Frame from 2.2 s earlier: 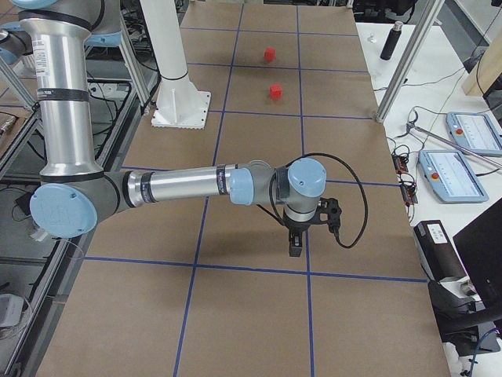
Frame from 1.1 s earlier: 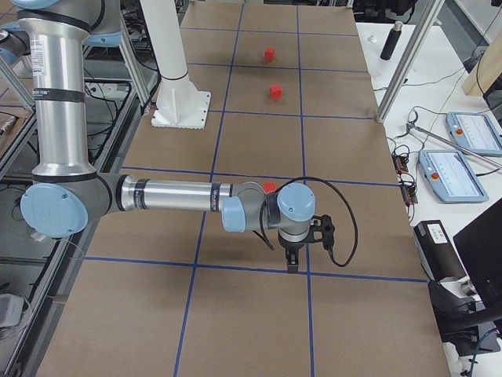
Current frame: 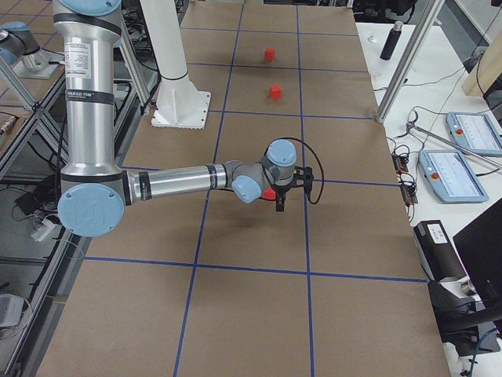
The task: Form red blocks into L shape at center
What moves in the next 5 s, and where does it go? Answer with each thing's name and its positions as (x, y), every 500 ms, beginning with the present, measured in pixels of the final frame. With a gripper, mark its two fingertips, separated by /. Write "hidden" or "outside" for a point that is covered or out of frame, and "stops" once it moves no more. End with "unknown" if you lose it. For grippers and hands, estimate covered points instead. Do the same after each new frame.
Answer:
red block: (269, 191) (269, 191) (269, 191) (269, 191) (269, 188) (272, 161) (273, 130) (269, 116) (266, 106) stops
robot's right gripper: (281, 188)/(280, 209) (273, 179)/(271, 198) (269, 180)/(268, 198) (267, 181)/(266, 198) (266, 186)/(265, 197) (271, 158)/(272, 169) (269, 111)/(268, 120) (265, 99)/(264, 106) (264, 102)/(262, 109) stops

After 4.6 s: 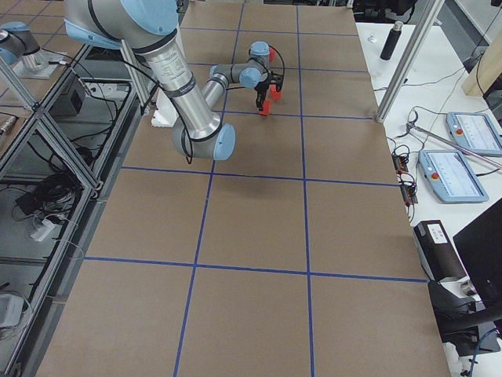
red block: (275, 92) (275, 92) (275, 92) (275, 92) (275, 92) (275, 92) (275, 92) (275, 92) (277, 93) (280, 95) (283, 102)
robot's left gripper: outside/(273, 1) outside/(273, 1) outside/(273, 1) (275, 7)/(275, 9) (277, 36)/(278, 39) (272, 67)/(276, 73) (269, 83)/(273, 91) (272, 86)/(276, 95) (275, 87)/(279, 95) (282, 93)/(284, 99) (288, 101)/(290, 107)
robot's right gripper: (263, 104)/(261, 111) (262, 105)/(261, 112) (262, 100)/(260, 112) (266, 101)/(263, 115) (277, 129)/(276, 145) (280, 154)/(281, 173) (280, 160)/(281, 179) (280, 161)/(281, 180) (280, 163)/(281, 182) stops

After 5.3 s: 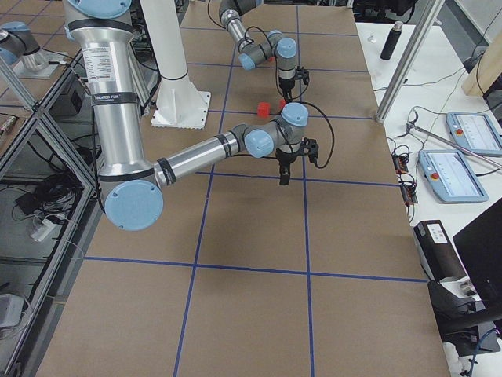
red block: (285, 106) (281, 108) (280, 109) (278, 109) (277, 109) (275, 109) (274, 108) (272, 108) stops
robot's left gripper: (285, 104)/(287, 110) (282, 105)/(283, 112) (280, 106)/(281, 112) (279, 106)/(280, 112) (278, 105)/(279, 111) (277, 105)/(278, 111) (276, 105)/(277, 111) (274, 104)/(275, 110) (272, 104)/(272, 111) stops

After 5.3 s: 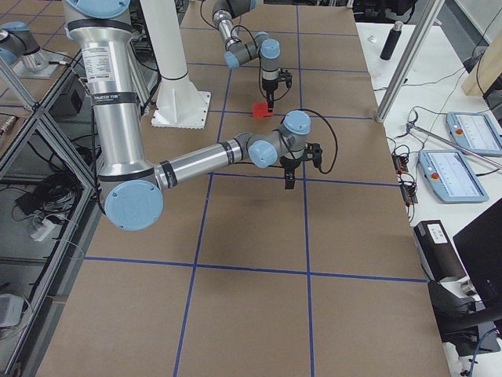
robot's left gripper: (269, 106)/(270, 112) (268, 105)/(268, 113) (268, 96)/(268, 106) (271, 66)/(269, 74) (277, 44)/(272, 52) (278, 43)/(272, 49) (278, 43)/(272, 50) (279, 43)/(273, 51) (280, 47)/(274, 54) (277, 49)/(273, 57) (274, 51)/(270, 59)

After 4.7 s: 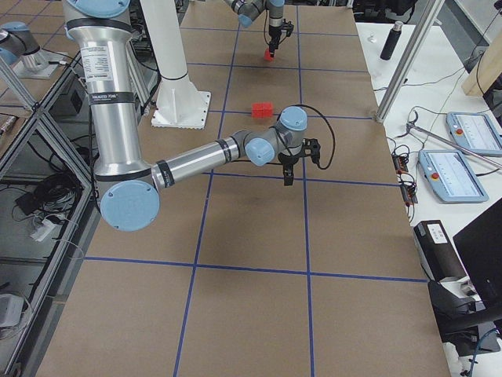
red block: (269, 54) (270, 54) (270, 53) (270, 56) (269, 72) (269, 83) (269, 89) (267, 92) (267, 95) (267, 97) (267, 99)
robot's left gripper: (276, 50)/(272, 57) (274, 52)/(270, 59) (272, 55)/(270, 59) (273, 54)/(274, 59) (270, 70)/(275, 74) (265, 84)/(274, 87) (264, 89)/(274, 90) (263, 92)/(272, 93) (261, 97)/(271, 97) stops

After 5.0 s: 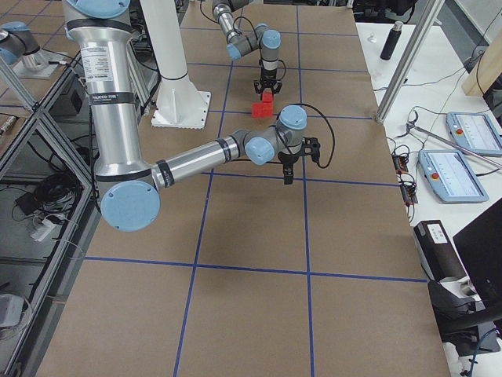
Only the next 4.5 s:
robot's left gripper: (262, 100)/(271, 100) (262, 101)/(271, 101) (262, 101)/(271, 101) (262, 101)/(271, 101) (260, 101)/(272, 101) (258, 100)/(274, 100) (258, 96)/(274, 96) (255, 94)/(271, 94) (249, 96)/(265, 97) (246, 97)/(263, 98)

